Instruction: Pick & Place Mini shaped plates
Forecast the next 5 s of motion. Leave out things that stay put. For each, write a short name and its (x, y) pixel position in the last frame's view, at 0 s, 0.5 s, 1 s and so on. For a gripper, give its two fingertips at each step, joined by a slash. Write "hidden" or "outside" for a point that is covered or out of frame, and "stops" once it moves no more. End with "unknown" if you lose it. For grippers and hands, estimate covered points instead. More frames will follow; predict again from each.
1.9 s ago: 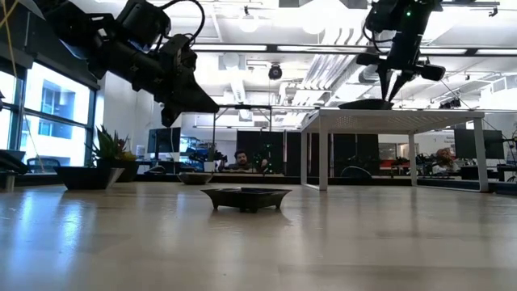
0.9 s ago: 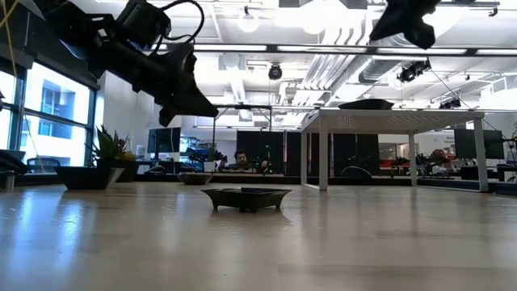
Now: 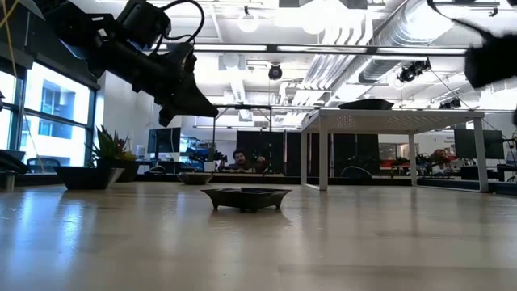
black scalloped bowl: hidden hidden hidden hidden (458, 177) (407, 188) (409, 191) (409, 191) (401, 170) (376, 105) (351, 40)
robot's right gripper: outside outside outside outside (461, 167)/(461, 167) (434, 182)/(442, 187) (410, 142)/(409, 153) (403, 182)/(399, 185) (401, 184)/(401, 184) (392, 155)/(392, 155) (362, 49)/(362, 49)

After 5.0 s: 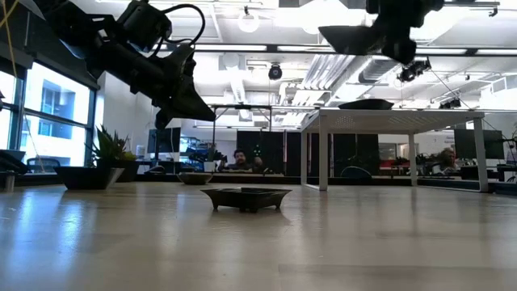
black scalloped bowl: (351, 40) (352, 76) (357, 100) (362, 104) stops
robot's left gripper: (214, 118)/(214, 118) (214, 118)/(214, 118) (214, 118)/(214, 118) (214, 118)/(214, 118) (217, 112)/(217, 112) (207, 117)/(207, 117) (201, 109)/(201, 109) (146, 109)/(146, 109) (111, 125)/(115, 121) (109, 152)/(112, 150) (107, 167)/(109, 167)
robot's right gripper: (362, 49)/(362, 49) (366, 73)/(366, 73) (370, 94)/(370, 94) (374, 92)/(378, 95) (361, 40)/(361, 40) (340, 40)/(340, 40) (334, 31)/(334, 31) stops

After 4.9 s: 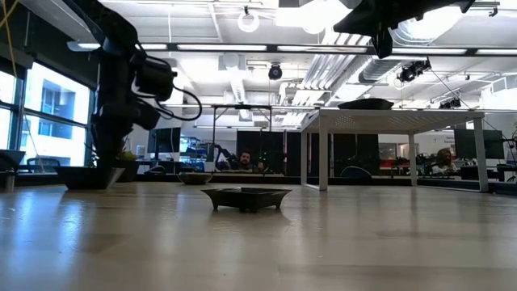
black rectangular dish: (89, 178) (90, 178) (90, 178) (90, 178) (90, 178) (90, 178) (90, 178) (90, 178) (103, 172) (166, 142) (221, 151)
robot's left gripper: (106, 167)/(108, 166) (108, 166)/(108, 166) (134, 142)/(134, 142) (177, 118)/(177, 118) (213, 124)/(213, 124) (151, 130)/(151, 130) (119, 150)/(119, 149) (109, 171)/(107, 171) (103, 176)/(103, 176) (159, 145)/(159, 145) (210, 154)/(210, 154)

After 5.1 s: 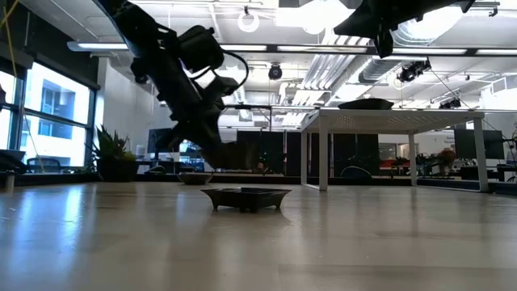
black rectangular dish: (230, 156) (237, 175) (242, 179) stops
robot's left gripper: (219, 157)/(219, 157) (219, 164)/(224, 161) (230, 142)/(235, 136) (233, 80)/(234, 78) (207, 72)/(207, 72) (194, 88)/(194, 88) (190, 90)/(190, 90) stops
robot's right gripper: (334, 31)/(334, 32) (333, 31)/(334, 31) (334, 31)/(334, 32) (334, 32)/(334, 32) (328, 22)/(328, 22) (318, 24)/(318, 25) (289, 59)/(298, 70) (276, 112)/(303, 125) (261, 153)/(282, 162) (265, 172)/(277, 177) (266, 177)/(272, 180)

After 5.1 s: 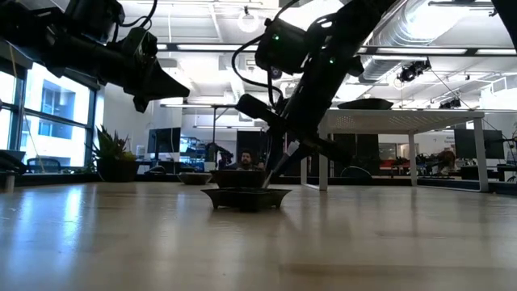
black rectangular dish: (242, 180) (237, 180) (237, 180) (232, 179) (264, 150) (305, 113) (347, 77) hidden hidden hidden hidden
robot's right gripper: (266, 177)/(270, 179) (264, 144)/(264, 144) (258, 153)/(267, 159) (254, 171)/(255, 172) (252, 150)/(253, 150) (284, 79)/(284, 79) (363, 68)/(363, 68) (385, 81)/(385, 81) (384, 91)/(384, 91) (373, 87)/(381, 90) (353, 56)/(354, 57)

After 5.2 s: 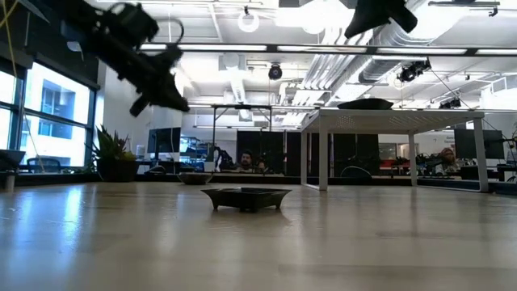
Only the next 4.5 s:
dark shallow round bowl: (195, 179) (195, 179) (195, 179) (195, 179) (195, 179) (196, 179) (207, 154) (235, 129) (291, 155) (323, 181)
robot's left gripper: (189, 108)/(189, 108) (183, 153)/(188, 150) (171, 178)/(182, 174) (178, 175)/(182, 173) (177, 176)/(183, 173) (180, 176)/(182, 175) (188, 162)/(188, 162) (220, 117)/(220, 117) (270, 150)/(270, 150) (304, 176)/(305, 176)
robot's right gripper: (346, 38)/(346, 38) (344, 32)/(344, 32) (344, 31)/(344, 32) (344, 31)/(344, 32) (345, 32)/(345, 32) (345, 32)/(345, 32) (345, 31)/(345, 31) (357, 9)/(357, 9) (362, 0)/(362, 0) outside

